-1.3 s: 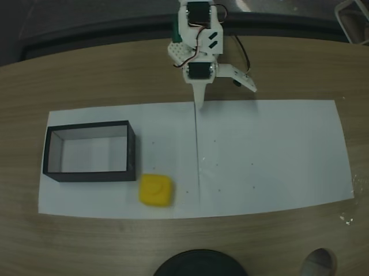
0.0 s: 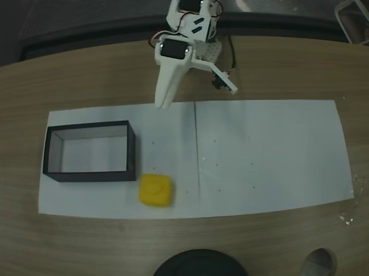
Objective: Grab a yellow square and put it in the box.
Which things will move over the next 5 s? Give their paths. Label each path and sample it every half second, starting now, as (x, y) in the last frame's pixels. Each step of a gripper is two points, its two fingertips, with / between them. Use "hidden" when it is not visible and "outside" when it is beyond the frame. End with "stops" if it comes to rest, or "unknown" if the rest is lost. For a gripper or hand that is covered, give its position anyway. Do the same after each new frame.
yellow toy block: (156, 190) (156, 190) (156, 190) (156, 190) (156, 190) (158, 182) (126, 169) (95, 155) (78, 146) (78, 149) (78, 152)
white robot gripper: (158, 108)/(165, 109) (161, 141)/(169, 132) (164, 173)/(172, 156) (163, 207)/(171, 174) (150, 214)/(162, 171) (155, 199)/(161, 171) (119, 180)/(133, 157) (84, 161)/(105, 143) (65, 151)/(89, 135) (70, 147)/(92, 133) (111, 121)/(125, 111)

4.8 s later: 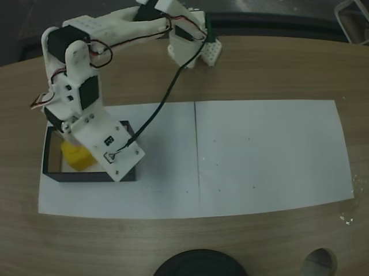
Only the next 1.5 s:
white robot gripper: (73, 144)/(93, 131) (169, 85)/(173, 80) (187, 78)/(188, 74) (194, 109)/(194, 105)

